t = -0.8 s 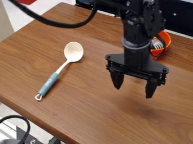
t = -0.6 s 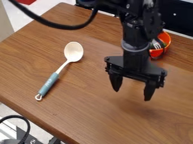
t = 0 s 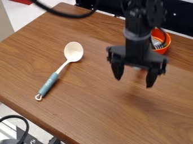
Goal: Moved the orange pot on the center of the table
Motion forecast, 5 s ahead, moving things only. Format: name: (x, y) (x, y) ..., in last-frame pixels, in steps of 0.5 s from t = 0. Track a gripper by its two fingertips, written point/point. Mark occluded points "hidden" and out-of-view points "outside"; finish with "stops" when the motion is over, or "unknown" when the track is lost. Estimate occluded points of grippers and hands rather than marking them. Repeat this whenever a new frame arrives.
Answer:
orange pot with grey handle: (150, 46) (150, 46) (150, 46) (151, 47) (146, 47) (141, 52) (136, 67) (131, 83) (128, 92) stops
silver fork: (149, 35) (149, 35) (149, 35) (148, 35) (143, 35) (138, 39) (135, 53) (131, 68) (131, 77) stops
green toy cucumber: (151, 44) (151, 44) (151, 44) (151, 44) (147, 45) (142, 49) (138, 65) (133, 80) (131, 90) stops
black robot gripper: (119, 80)/(148, 88) (129, 65)/(157, 71) (131, 66)/(158, 70) (136, 70)/(154, 73) (132, 74)/(146, 76) (124, 80)/(139, 83) (114, 94)/(131, 99) (104, 109)/(122, 116) (94, 112)/(120, 125) (102, 101)/(132, 111) (118, 75)/(150, 80)

